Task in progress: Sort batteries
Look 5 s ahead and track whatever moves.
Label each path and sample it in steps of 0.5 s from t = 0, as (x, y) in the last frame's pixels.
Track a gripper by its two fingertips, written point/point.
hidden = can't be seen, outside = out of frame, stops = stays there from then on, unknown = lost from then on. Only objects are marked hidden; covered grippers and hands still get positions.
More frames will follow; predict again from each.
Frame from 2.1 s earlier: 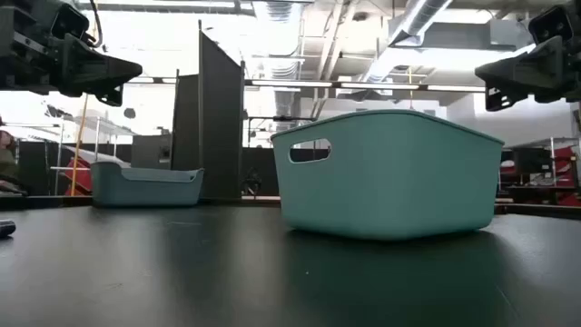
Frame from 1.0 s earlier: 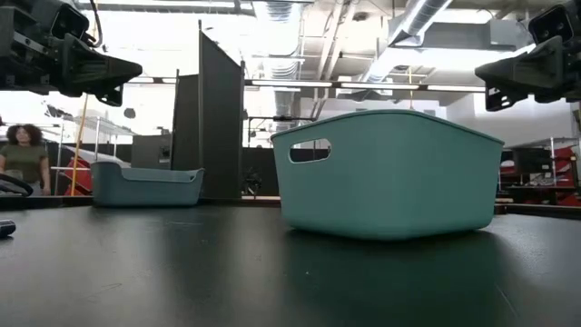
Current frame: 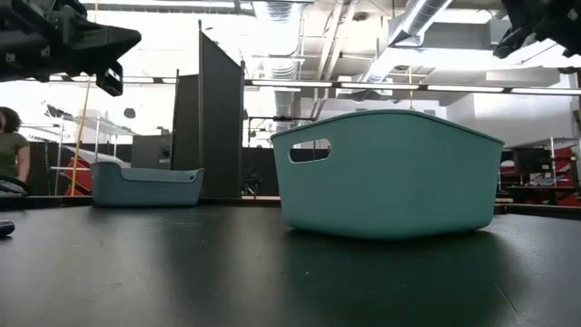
left gripper: (141, 36)/(139, 38) (147, 50)/(145, 52) (155, 73)/(156, 78) (156, 76)/(159, 82) (156, 71)/(159, 78) (156, 67)/(159, 74) stops
right gripper: (499, 0)/(503, 2) (476, 7)/(479, 9) (476, 16)/(478, 19) outside outside outside outside outside outside outside outside

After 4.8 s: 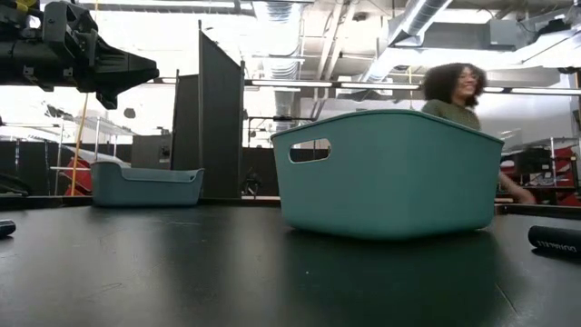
left gripper: (156, 65)/(159, 73) (156, 65)/(159, 73) (154, 63)/(158, 70) (154, 63)/(158, 71) (154, 65)/(158, 73) (152, 66)/(156, 74) (155, 73)/(159, 81) (168, 91)/(172, 94) (180, 106)/(183, 105) (183, 109)/(187, 107) (187, 113)/(191, 109)
right gripper: outside outside outside (399, 94)/(398, 101) (394, 111)/(395, 115) (404, 97)/(407, 99) (418, 73)/(422, 74) outside outside outside outside

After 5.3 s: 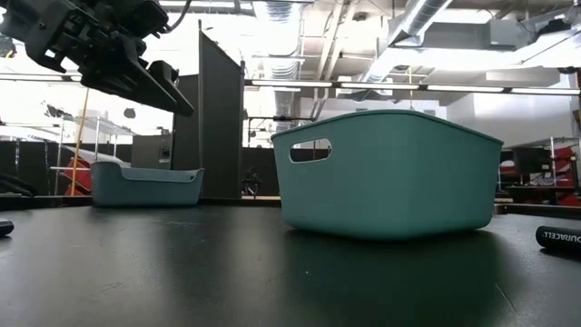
black and copper Duracell battery: (567, 240) (567, 240) (567, 240) (567, 240) (567, 240) (567, 240) (567, 240) (567, 240) (567, 240) (566, 240) (560, 207)
left gripper: (189, 114)/(193, 111) (188, 115)/(193, 112) (187, 116)/(192, 113) (131, 130)/(156, 134) (78, 138)/(123, 150) (39, 122)/(103, 144) (49, 124)/(112, 141) (73, 130)/(128, 138) (89, 129)/(137, 135) (106, 129)/(146, 131) (120, 121)/(154, 125)
right gripper: outside outside outside outside (397, 105)/(400, 105) (401, 101)/(403, 102) outside outside outside outside (570, 212)/(567, 203)

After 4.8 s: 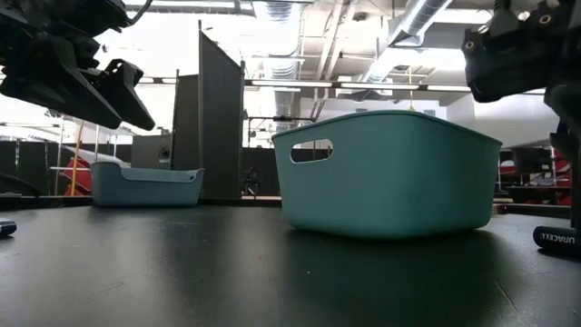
black and copper Duracell battery: (566, 240) (552, 158) (538, 77) (425, 70) hidden hidden hidden hidden hidden hidden hidden
left gripper: (116, 128)/(152, 129) (125, 111)/(158, 118) (134, 95)/(165, 107) (157, 83)/(180, 95) stops
right gripper: (579, 243)/(576, 232) (555, 166)/(552, 161) (531, 88)/(527, 90) (419, 78)/(418, 80) (409, 122)/(411, 123) (509, 60)/(507, 63) outside outside outside outside outside

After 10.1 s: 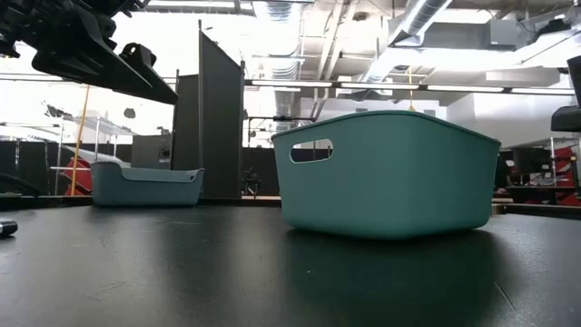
right gripper: outside outside outside (472, 25)/(469, 29) (405, 103)/(408, 104) (483, 100)/(482, 104) outside outside outside outside outside

